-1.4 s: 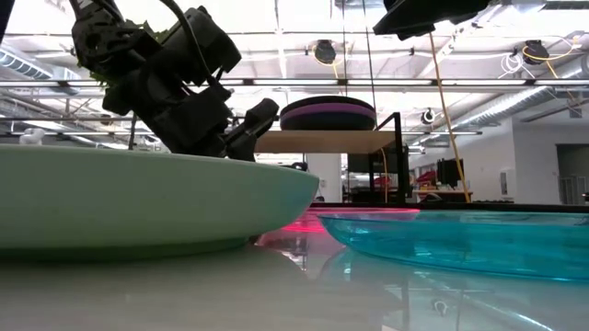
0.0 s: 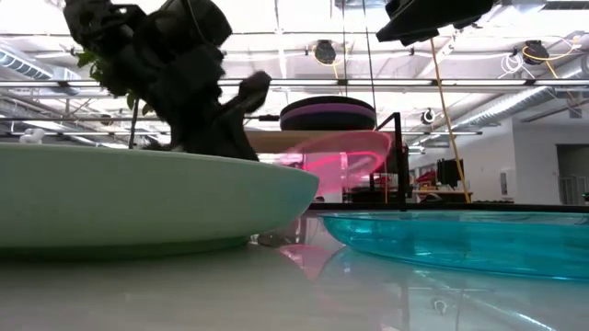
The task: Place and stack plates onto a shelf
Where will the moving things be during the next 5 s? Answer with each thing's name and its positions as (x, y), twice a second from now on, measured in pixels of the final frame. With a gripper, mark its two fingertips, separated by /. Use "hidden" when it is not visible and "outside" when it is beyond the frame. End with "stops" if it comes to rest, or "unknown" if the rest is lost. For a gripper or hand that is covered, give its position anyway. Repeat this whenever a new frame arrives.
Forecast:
translucent pink plate: (326, 165) (317, 124) (307, 82) (298, 40) (267, 78) (240, 110) (233, 116) (235, 119) (237, 121) (235, 128) (234, 132)
robot's left gripper: (263, 175)/(263, 175) (255, 102)/(255, 102) (260, 58)/(260, 58) (267, 41)/(267, 41) (243, 82)/(243, 82) (222, 104)/(222, 104) (219, 107)/(218, 107) (220, 106)/(220, 106) (221, 106)/(220, 107) (224, 103)/(222, 107) (209, 97)/(203, 97)
robot's right gripper: (391, 30)/(380, 38) outside/(414, 2) outside outside outside outside stops

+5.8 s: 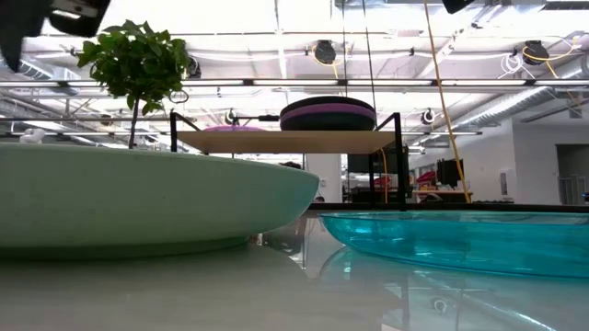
pale green plate: (133, 200) (133, 200) (133, 200) (157, 179) (187, 154) (213, 148) (231, 171) (243, 186) (249, 188) (261, 178) (281, 175)
robot's left gripper: (17, 68)/outside outside outside outside (50, 187)/(45, 189) (120, 168)/(117, 170) (150, 185)/(148, 186) (157, 190)/(154, 191) (168, 190)/(165, 191) (180, 183)/(178, 184) (218, 163)/(188, 180)
robot's right gripper: outside outside outside outside outside (393, 60)/(379, 70) (370, 116)/(356, 115) (346, 184)/(333, 177) (342, 191)/(338, 188) (345, 191)/(339, 188) (339, 188)/(339, 188)

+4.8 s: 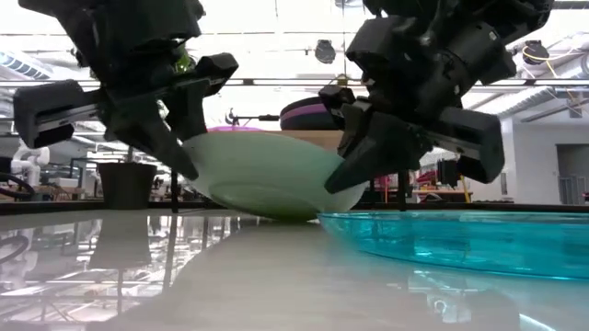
pale green plate: (274, 175) (305, 164) (343, 109) (333, 34) (328, 63) (324, 92) (325, 99) (326, 103) (328, 107) stops
robot's left gripper: (210, 168)/(194, 177) (248, 116)/(223, 141) (248, 41)/(238, 42) (233, 41)/(224, 27) (238, 48)/(232, 32) (233, 57)/(228, 43) (227, 67)/(221, 56) (227, 68)/(221, 56) (226, 69)/(219, 56) (226, 54)/(195, 40) (257, 43)/(205, 53)
robot's right gripper: (338, 185)/(338, 185) (362, 160)/(361, 160) (402, 92)/(402, 92) (365, 20)/(365, 20) (339, 52)/(339, 52) (336, 90)/(336, 90) (338, 96)/(338, 96) (339, 97)/(339, 96) (338, 88)/(337, 85) (356, 43)/(354, 46) (404, 41)/(396, 47)

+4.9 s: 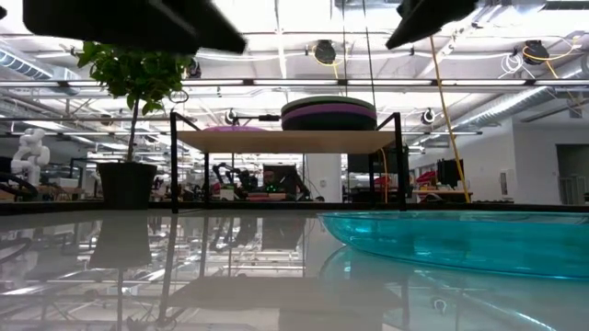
translucent blue plate: (474, 242) (474, 242) (474, 242) (474, 242) (474, 244) (474, 246) (476, 229) (467, 186) (397, 88) (302, 41) (263, 51)
robot's left gripper: (240, 45)/(192, 46) (296, 70)/(242, 108) (344, 162)/(306, 209) (342, 180)/(306, 223) (342, 192)/(317, 220) (334, 224)/(312, 246) (330, 231)/(311, 250) (322, 238)/(321, 240) (283, 117)/(282, 118) (243, 46)/(243, 46) (238, 52)/(238, 52)
robot's right gripper: (394, 41)/(388, 46) (422, 51)/(414, 57) (423, 42)/(415, 50) (423, 42)/(415, 50) (423, 42)/(415, 50) (423, 42)/(415, 50) (423, 42)/(415, 50) (423, 42)/(415, 50) (424, 44)/(416, 51) (417, 41)/(412, 47) (416, 31)/(415, 32)

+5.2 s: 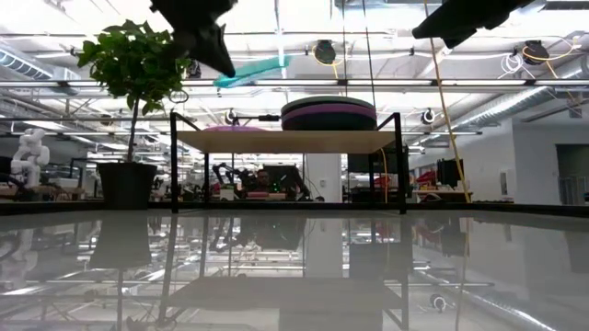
translucent blue plate: (252, 72) (241, 98) (235, 106) (236, 112) (238, 118) (239, 128) stops
robot's left gripper: (233, 74)/(233, 75) (227, 94)/(227, 94) (225, 100)/(225, 100) (229, 105)/(229, 105) (227, 109)/(227, 109) (228, 108)/(228, 110) (226, 81)/(228, 80) (200, 24)/(197, 18) (173, 34)/(169, 30) (141, 46)/(141, 45) (121, 68)/(121, 68)
robot's right gripper: (416, 32)/(416, 32) (418, 36)/(418, 36) (418, 37)/(418, 37) (418, 37)/(418, 37) (419, 37)/(419, 37) (419, 37)/(419, 37) (421, 36)/(421, 36) (424, 41)/(424, 41) (438, 56)/(438, 56) (453, 73)/(453, 73) (467, 82)/(467, 82)

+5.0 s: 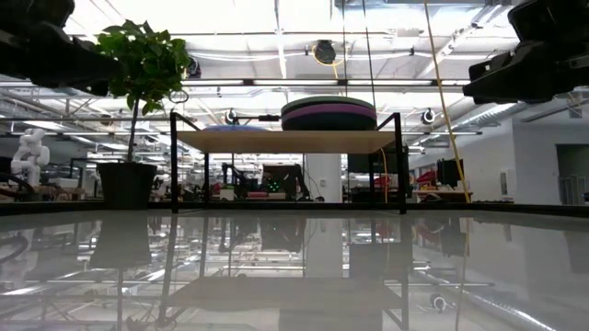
robot's left gripper: (121, 68)/(121, 68) (116, 77)/(116, 77) (115, 70)/(115, 69) (115, 59)/(115, 59) (117, 62)/(117, 62) (118, 63)/(118, 63) (118, 64)/(118, 64) (124, 71)/(123, 71) (130, 73)/(130, 73) (136, 78)/(136, 77) (136, 76)/(136, 75)
robot's right gripper: (467, 82)/(467, 82) (475, 90)/(475, 90) (476, 88)/(476, 88) (489, 84)/(489, 84) (491, 64)/(491, 64) (478, 84)/(478, 84) (462, 95)/(462, 95) (461, 107)/(461, 107) stops

